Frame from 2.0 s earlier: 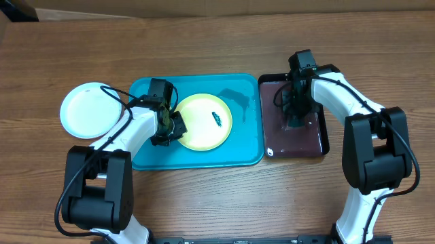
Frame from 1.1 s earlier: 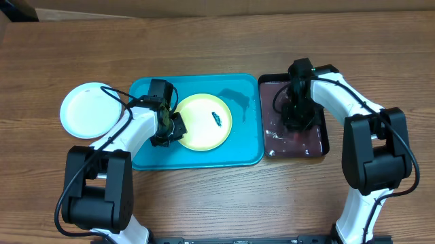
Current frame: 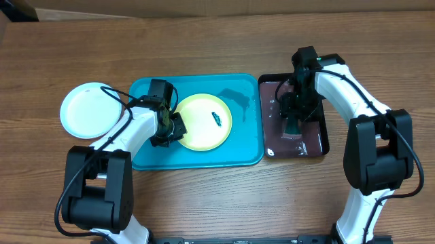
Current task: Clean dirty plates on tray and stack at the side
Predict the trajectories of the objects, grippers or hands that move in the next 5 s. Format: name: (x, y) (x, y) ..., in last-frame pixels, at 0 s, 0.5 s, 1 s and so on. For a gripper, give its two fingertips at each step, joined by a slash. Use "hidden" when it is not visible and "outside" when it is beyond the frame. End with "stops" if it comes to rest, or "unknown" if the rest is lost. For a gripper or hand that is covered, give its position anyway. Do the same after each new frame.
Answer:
green sponge: (292, 126) (292, 126) (292, 127) (294, 120) (296, 113) (293, 112) (293, 112) (296, 113) (294, 110) (288, 107) (287, 104)
robot's left gripper: (173, 138)/(178, 136) (173, 138)/(178, 136) (173, 138)/(178, 136) (173, 138)/(179, 135) (175, 134)/(177, 133) (176, 130)/(176, 130) (174, 132)/(177, 131) (174, 133)/(178, 131) (180, 132)/(181, 132) (181, 130)/(186, 128) (181, 136)/(185, 134)
robot's right gripper: (283, 120)/(302, 121) (284, 120)/(299, 122) (285, 122)/(298, 123) (292, 119)/(293, 119) (295, 106)/(295, 106) (292, 99)/(293, 99) (293, 109)/(293, 109) (294, 108)/(294, 108) (296, 103)/(296, 103) (286, 103)/(286, 103) (290, 97)/(290, 97)

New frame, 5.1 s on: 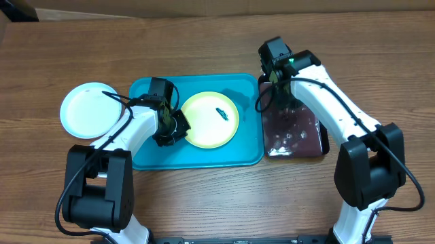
green sponge: (287, 104) (259, 100) (223, 110) (223, 114) (224, 118) (224, 122) (223, 122) (227, 119) (224, 114) (222, 108) (228, 104)
robot's right gripper: (291, 96)/(292, 96) (251, 94)/(251, 94) (222, 108)/(223, 108) (230, 105)/(230, 105) (229, 109)/(229, 109) (227, 115)/(231, 112) (228, 116)/(228, 116) (228, 118)/(228, 118) (218, 122)/(218, 122) (204, 114)/(204, 114) (219, 108)/(219, 108)

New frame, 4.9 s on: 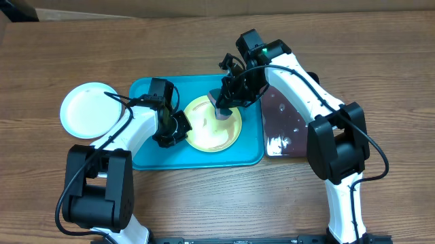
yellow plate: (212, 123) (211, 124) (211, 125) (211, 125) (211, 125) (214, 118) (220, 87) (245, 70) (286, 69) (309, 68) (306, 70)
green sponge: (220, 104) (261, 101) (291, 102) (297, 107) (295, 110) (294, 111) (294, 111) (294, 111) (294, 111) hidden hidden
robot's left gripper: (185, 137)/(186, 137) (182, 137)/(184, 137) (182, 137)/(184, 136) (182, 137)/(184, 136) (180, 138)/(185, 136) (184, 137)/(184, 137) (179, 92)/(179, 91) (214, 70)/(214, 70) (256, 66)/(256, 67) (292, 61)/(292, 61) (291, 60)/(291, 60)
robot's right gripper: (219, 107)/(219, 107) (249, 103)/(249, 103) (293, 103)/(293, 103) (292, 113)/(299, 113) (294, 86)/(319, 88) (344, 78)/(375, 90) (351, 79)/(382, 92) stops

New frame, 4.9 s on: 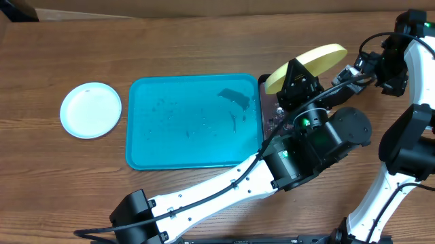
yellow plate: (306, 70) (307, 73) (300, 78) (281, 67) (258, 81) (186, 82) (114, 83) (81, 92) (86, 103) (90, 109) (90, 109)
robot's left gripper: (292, 60)/(292, 60) (290, 64)/(290, 64) (293, 63)/(293, 63) (273, 58)/(273, 58) (223, 68)/(223, 68) (97, 83)/(97, 83) (57, 102)/(57, 102) (54, 112)/(54, 112) (56, 126)/(68, 114) (95, 113)/(115, 97) (127, 106)/(150, 94)

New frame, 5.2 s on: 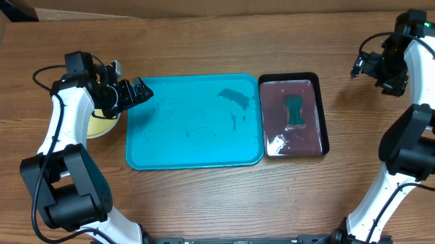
robot's left gripper: (128, 106)/(152, 93) (128, 106)/(152, 93) (128, 106)/(152, 93) (128, 106)/(152, 93) (128, 106)/(152, 93) (128, 106)/(152, 93) (128, 106)/(152, 93) (128, 106)/(152, 93) (128, 106)/(152, 93) (113, 80)/(148, 76) (89, 112)/(136, 112)
robot's right gripper: (351, 79)/(382, 92) (347, 74)/(379, 87) (335, 47)/(381, 50) (400, 89)/outside (345, 130)/(399, 118) (314, 139)/(356, 125) (301, 146)/(337, 134) stops

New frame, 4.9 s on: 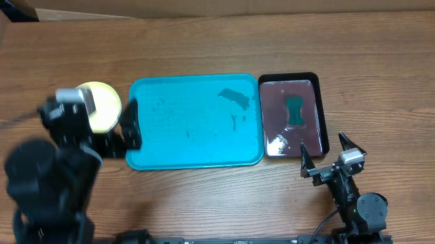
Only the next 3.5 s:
robot's left gripper: (86, 100)/(134, 100) (79, 136)/(131, 137) (88, 133)/(134, 136) (103, 134)/(140, 132) (119, 145)/(152, 141) stops

